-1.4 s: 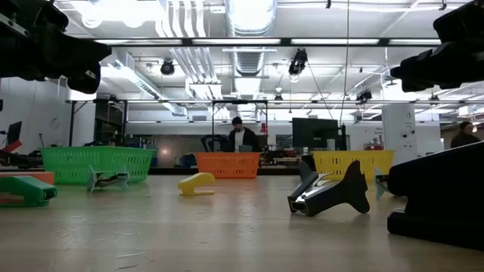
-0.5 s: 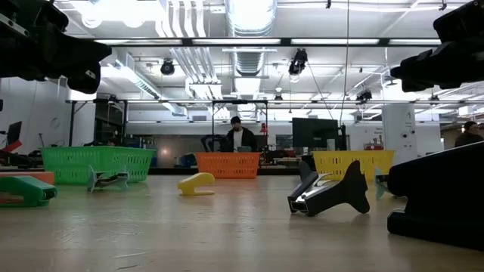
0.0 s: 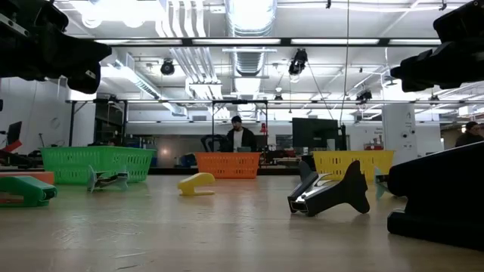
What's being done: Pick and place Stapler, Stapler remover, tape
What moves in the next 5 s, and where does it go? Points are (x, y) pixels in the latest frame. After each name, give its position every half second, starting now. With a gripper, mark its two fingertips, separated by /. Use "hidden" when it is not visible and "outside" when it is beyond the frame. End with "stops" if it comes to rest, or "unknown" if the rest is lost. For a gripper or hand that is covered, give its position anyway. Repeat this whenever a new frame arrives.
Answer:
red tape roll: hidden hidden hidden hidden hidden hidden hidden hidden hidden (370, 110) (363, 129)
robot's right gripper: (393, 74)/(393, 74) (390, 54)/(390, 54) (389, 85)/(389, 85) (392, 124)/(391, 134) (429, 136)/(424, 144) (454, 168)/(450, 170) (459, 176)/(455, 177) (462, 197)/(460, 196) (431, 170)/(430, 170) (356, 108)/(358, 109) (356, 127)/(359, 127)

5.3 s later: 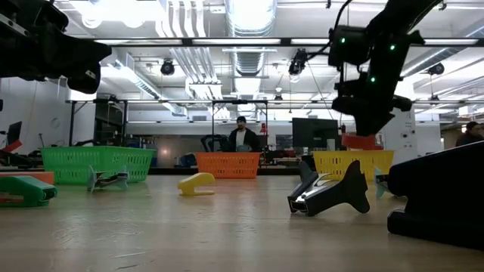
red tape roll: (358, 141) (358, 162) hidden hidden hidden hidden hidden hidden hidden hidden hidden
robot's right gripper: (362, 146)/(364, 145) (369, 163)/(371, 162) (366, 160)/(372, 156) (359, 144)/(368, 142) (371, 120)/(374, 123) (426, 114)/(415, 130) outside outside outside outside outside

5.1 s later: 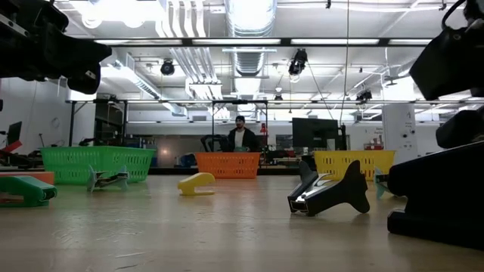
green tape roll: hidden hidden (381, 116) (352, 106) (361, 138) (363, 165) hidden hidden hidden hidden hidden
robot's right gripper: outside (460, 176)/(455, 177) (366, 113)/(366, 114) (358, 106)/(360, 106) (368, 136)/(371, 135) (374, 156)/(376, 154) (374, 158)/(377, 156) (368, 156)/(377, 151) (327, 112)/(333, 115) (340, 141)/(334, 142) (349, 160)/(344, 161)

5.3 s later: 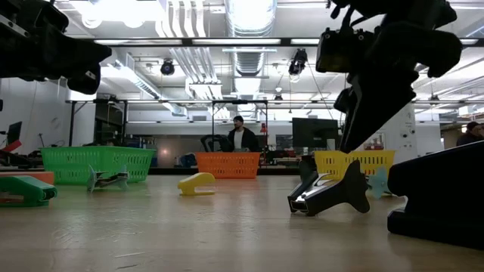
light blue staple remover: (380, 184) (380, 184) (379, 184) (338, 163) (289, 140) (252, 125) (246, 142) hidden hidden hidden hidden
robot's right gripper: (349, 150)/(344, 153) (356, 172)/(352, 173) (355, 173)/(354, 173) (335, 160)/(335, 160) (263, 102)/(263, 102) (246, 102)/(246, 102) (241, 134)/(241, 134) (242, 146)/(242, 146) (240, 146)/(243, 145) (229, 104)/(231, 108) (281, 89)/(275, 100)

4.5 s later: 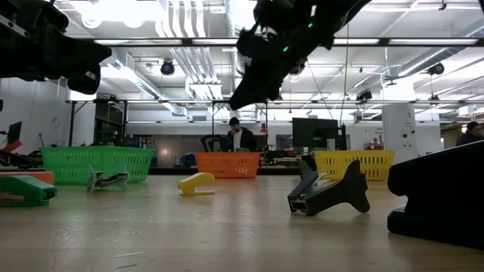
black staple remover: (328, 191) (328, 191) (328, 191) (328, 191) (323, 191) (310, 189) (297, 188) (271, 181) (230, 156) (225, 137) (243, 138)
robot's right gripper: (229, 104)/(231, 108) (281, 89)/(275, 100) (286, 116)/(281, 123) (302, 147)/(291, 160) (304, 169)/(294, 178) (303, 174)/(299, 177) (299, 174)/(299, 174) (269, 163)/(269, 163) (232, 144)/(232, 144) (231, 127)/(231, 127) (252, 130)/(252, 130)

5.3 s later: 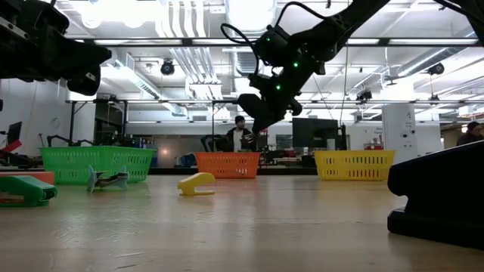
large black stapler: (451, 196) (451, 196) (451, 196) (451, 196) (451, 196) (451, 196) (451, 196) (451, 196) (450, 197) (451, 197) (405, 173)
robot's right gripper: (254, 132)/(254, 132) (246, 133)/(247, 133) (232, 123)/(237, 126) (281, 100)/(280, 111) (372, 40)/(372, 77) (476, 21)/(475, 70) outside outside outside outside outside

